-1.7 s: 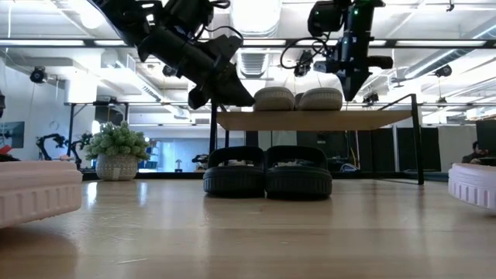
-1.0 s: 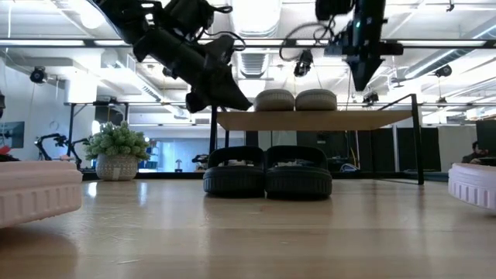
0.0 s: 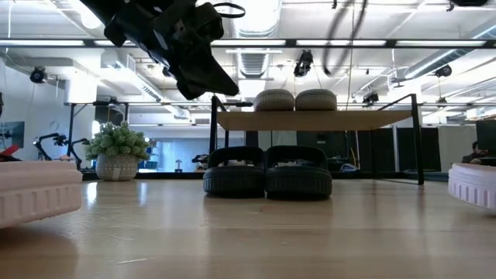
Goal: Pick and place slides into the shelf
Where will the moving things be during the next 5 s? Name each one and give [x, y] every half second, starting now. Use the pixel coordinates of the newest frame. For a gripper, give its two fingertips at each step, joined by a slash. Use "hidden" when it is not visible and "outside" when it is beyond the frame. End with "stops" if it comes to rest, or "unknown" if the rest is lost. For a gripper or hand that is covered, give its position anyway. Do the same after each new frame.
pink slide: [479, 186] [479, 186] [479, 186] [488, 183] hidden hidden hidden [453, 141] [444, 155] [441, 167] [440, 170]
robot's left gripper: [236, 91]/[236, 90] [226, 107]/[225, 107] [218, 116]/[218, 116] [218, 117]/[217, 116] [217, 118]/[216, 118] [217, 119]/[216, 118] [217, 118]/[216, 118] [217, 119]/[216, 118] [200, 134]/[200, 133] [201, 136]/[201, 134] [195, 136]/[195, 134]
robot's right gripper: outside outside outside outside outside outside outside [430, 122]/[430, 122] [407, 142]/[407, 141] [413, 151]/[408, 143] [391, 104]/[387, 99]

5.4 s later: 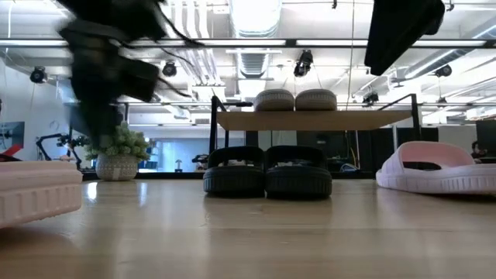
pink slide: [33, 193] [33, 193] [33, 193] [33, 193] [36, 196] [43, 205] [51, 214] [78, 162] [154, 92] [301, 64] [380, 110]
robot's left gripper: [97, 146]/[97, 144] [30, 59]/[31, 56] outside outside outside outside outside outside [103, 21]/[103, 21] [216, 28]/[216, 27] [300, 57]/[300, 57]
robot's right gripper: [371, 68]/[376, 74] [384, 76]/[387, 82] [389, 77]/[391, 83] [375, 95]/[377, 98] [369, 84]/[371, 88] [368, 85]/[370, 88] [366, 88]/[369, 91] [366, 89]/[368, 91] [383, 50]/[384, 51] [398, 54]/[400, 55] [427, 54]/[429, 55]

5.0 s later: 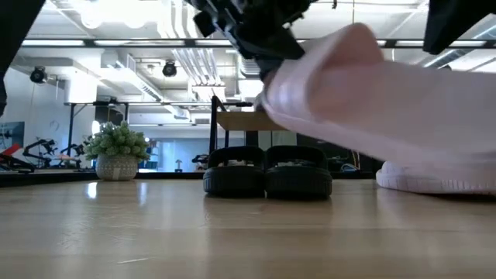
pink slide: [380, 110] [391, 107] [391, 141] [386, 159] [384, 167] [384, 167] [386, 167] [390, 166] [398, 163] stops
robot's left gripper: [300, 57]/[300, 57] [321, 59]/[321, 59] [329, 80]/[326, 71] [313, 88]/[310, 74] [263, 87]/[261, 75] [266, 127]/[266, 120] [263, 137]/[264, 132] [275, 138]/[279, 129] [295, 128]/[300, 115] [277, 134]/[279, 121] [203, 127]/[198, 127]
robot's right gripper: [427, 54]/[429, 55] [452, 51]/[455, 52] [454, 47]/[458, 48] [455, 48]/[458, 49] [455, 52]/[458, 54] [456, 59]/[459, 61] [457, 60]/[460, 61] [458, 64]/[461, 66] [458, 65]/[461, 67] [443, 52]/[445, 54] [418, 80]/[416, 83]

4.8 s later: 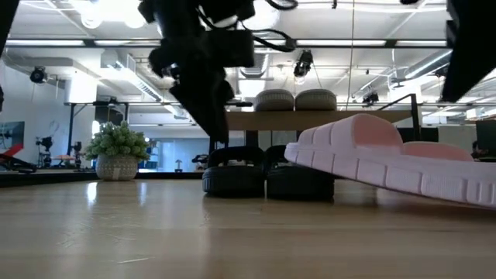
pink slide: [398, 161] [398, 161] [398, 161] [399, 153] [405, 120] [391, 110] [353, 144] [343, 148] [369, 98] [375, 122] [380, 149]
black slide: [299, 174] [299, 174] [299, 174] [302, 173] [318, 171] [316, 171] [312, 172] [309, 172] [292, 172] stops
robot's left gripper: [224, 143]/[219, 140] [162, 126]/[161, 126] [141, 123]/[141, 121] [143, 122]/[144, 119] [144, 122]/[143, 119] [144, 122]/[144, 120] [144, 122]/[144, 120] [144, 122]/[144, 120] [151, 118]/[152, 114] stops
robot's right gripper: [452, 96]/[451, 98] [398, 93]/[386, 88] [367, 127]/[357, 115] [364, 118]/[363, 118] [377, 97]/[377, 97] [376, 87]/[376, 87] [351, 126]/[351, 126] [325, 117]/[325, 117] [352, 88]/[352, 88] [367, 116]/[367, 116] [362, 128]/[363, 127]

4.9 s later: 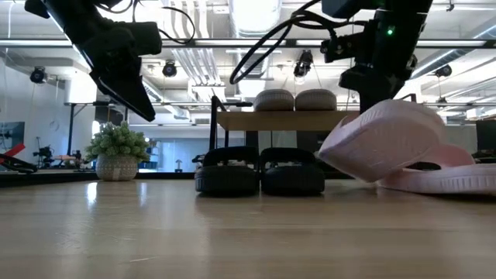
pink slide: [440, 170] [440, 170] [440, 170] [440, 170] [439, 170] [428, 170] [412, 169] stops
pink slide: [381, 141] [377, 171] [377, 171] [377, 171] [377, 171] [377, 171] [377, 171] [377, 171] [374, 171] [365, 170] [363, 170]
robot's left gripper: [153, 118]/[154, 114] [153, 117]/[154, 114] [151, 119]/[152, 113] [143, 126]/[145, 120] [130, 142]/[131, 135] [136, 138]/[137, 131] [137, 138]/[139, 130] [138, 137]/[139, 131] [138, 138]/[139, 131] [137, 138]/[138, 130] [161, 142]/[163, 131]
robot's right gripper: [365, 127]/[365, 126] [359, 132]/[365, 127] [416, 108]/[419, 108] outside outside outside [474, 185]/[474, 185] [460, 156]/[461, 156] [412, 204]/[413, 204] [376, 192]/[377, 192] [328, 147]/[328, 147]

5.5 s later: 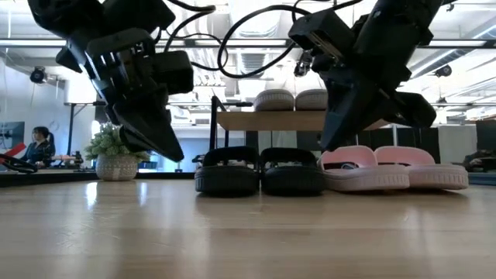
pink slide: [363, 170] [363, 170] [363, 170] [357, 170] [357, 170] [358, 171] [356, 170] [356, 170] [350, 169] [342, 169] [336, 169]
robot's left gripper: [179, 156]/[179, 156] [198, 140]/[198, 140] [232, 187]/[232, 187] [241, 182]/[241, 182] [228, 149]/[228, 149] [207, 153]/[207, 153] [203, 156]/[203, 156] [203, 158]/[203, 158] [203, 160]/[203, 160] [200, 162]/[200, 162] [200, 163]/[200, 163]
robot's right gripper: [327, 148]/[327, 148] [321, 148]/[321, 148] [312, 152]/[312, 152] [316, 157]/[316, 157] [279, 135]/[279, 136] [282, 182]/[282, 182] [280, 178]/[280, 178] [336, 135]/[336, 135] [386, 181]/[386, 181] [350, 184]/[350, 184] [407, 167]/[407, 167]

